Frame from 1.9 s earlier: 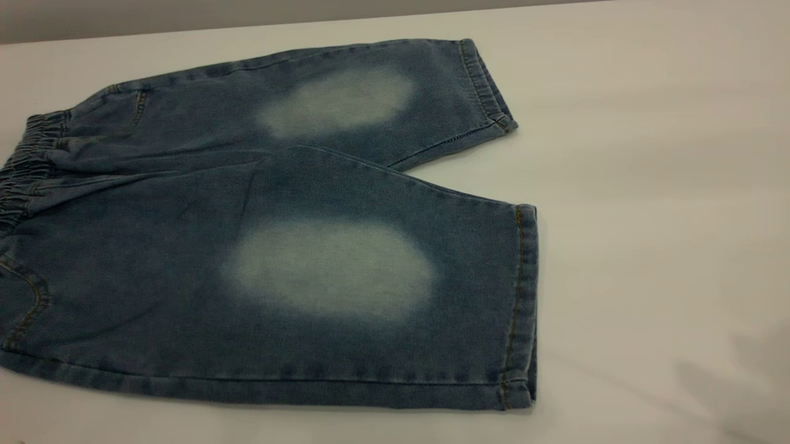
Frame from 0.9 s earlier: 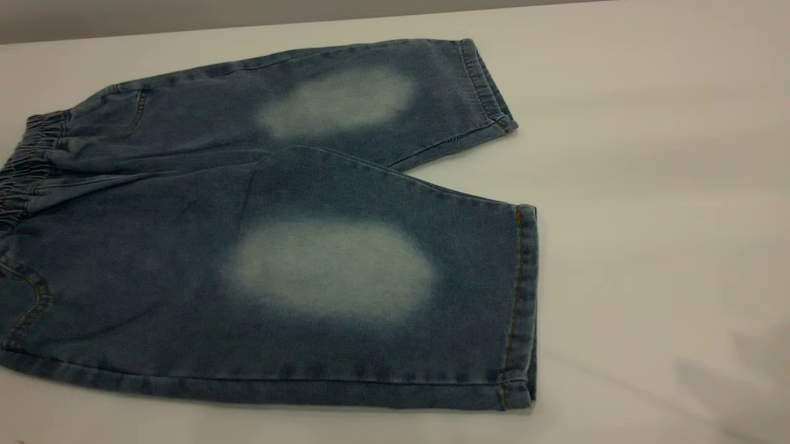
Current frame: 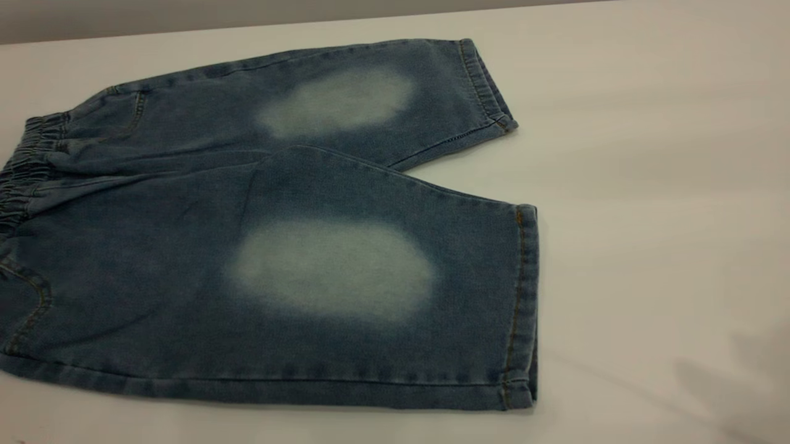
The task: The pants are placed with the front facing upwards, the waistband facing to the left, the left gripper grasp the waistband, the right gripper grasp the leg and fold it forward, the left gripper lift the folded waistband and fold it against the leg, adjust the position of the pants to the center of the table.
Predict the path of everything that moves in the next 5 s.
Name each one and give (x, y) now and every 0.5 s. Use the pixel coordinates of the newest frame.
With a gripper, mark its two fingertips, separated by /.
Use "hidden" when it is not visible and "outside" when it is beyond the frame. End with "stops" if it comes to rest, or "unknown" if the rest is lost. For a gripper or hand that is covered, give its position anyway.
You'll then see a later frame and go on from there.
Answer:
right gripper: outside outside outside outside (727, 173)/(788, 210) (675, 210)/(732, 245) (615, 299)/(667, 338) (577, 351)/(627, 401) (563, 364)/(608, 419) (523, 351)/(562, 402) (479, 334)/(519, 370)

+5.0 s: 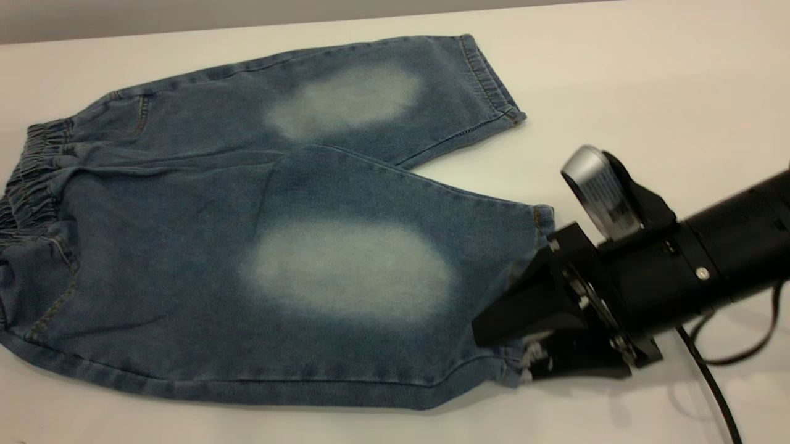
blue denim pants: (272, 228) (270, 227) (272, 227) (272, 209) (267, 195) (284, 151) (297, 109) (286, 89) (272, 76) (270, 68) (271, 65)
left gripper: outside outside outside (9, 218)/(6, 228) (4, 180)/(2, 190) (1, 152)/(0, 162) outside outside outside outside outside
right gripper: (475, 333)/(516, 368) (470, 329)/(503, 354) (480, 340)/(490, 348) (490, 255)/(500, 264) (459, 186)/(470, 197) (457, 73)/(468, 82) (476, 0)/(486, 6) outside outside outside outside

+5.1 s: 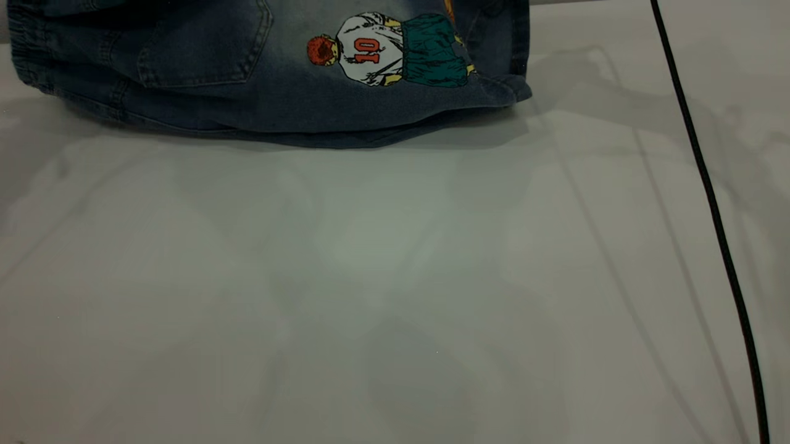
blue denim pants: (272, 64) (276, 68) (287, 76) (295, 80) stops
left gripper: outside (52, 12)/(47, 18) (42, 10)/(38, 20) (52, 2)/(49, 24) (68, 1)/(64, 32) outside outside (36, 78)/(12, 105) (39, 63)/(19, 91) (41, 49)/(21, 84) (58, 54)/(34, 95)

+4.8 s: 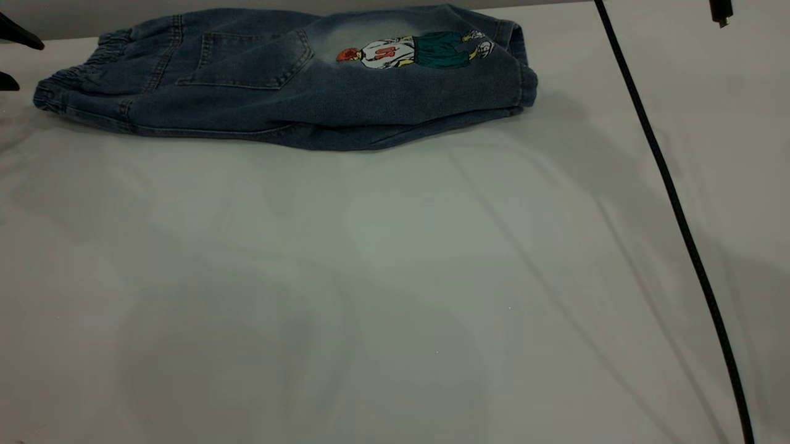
blue denim pants: (296, 79) (302, 78) (305, 78) (316, 76) (324, 76) (316, 77) (298, 96) (304, 104) (318, 107) (334, 109) (346, 112)
left gripper: (43, 46)/(18, 88) (80, 66)/(58, 105) (85, 74)/(63, 110) (85, 66)/(73, 85) (81, 50)/(77, 58) outside outside outside outside outside outside
right gripper: outside outside outside outside (371, 7)/(425, 3) (379, 55)/(436, 45) (348, 115)/(404, 105) (324, 61)/(377, 49) (355, 47)/(402, 30) (417, 98)/(460, 76) (418, 107)/(462, 85)

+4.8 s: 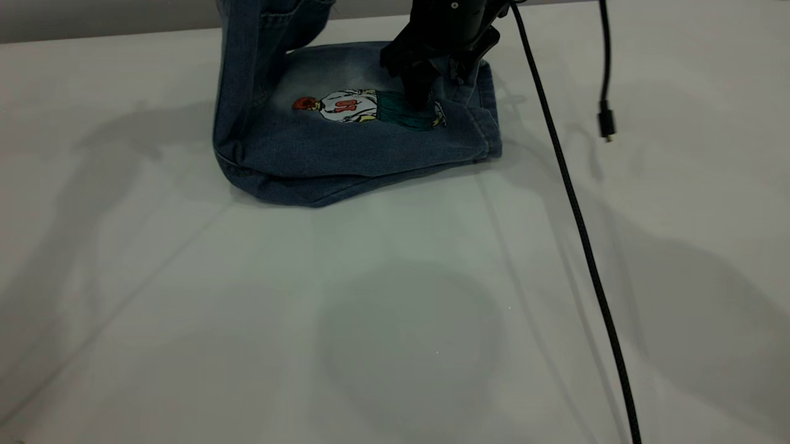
blue denim pants: (342, 111) (351, 114) (360, 116) (367, 119) (372, 120) (376, 121) (377, 121) (376, 121) (378, 129) (386, 146) (388, 149)
left gripper: outside outside outside outside (468, 26)/(459, 33) outside (402, 41)/(351, 38) (358, 97)/(311, 86) (367, 138)/(329, 127) (371, 157)/(341, 138) outside

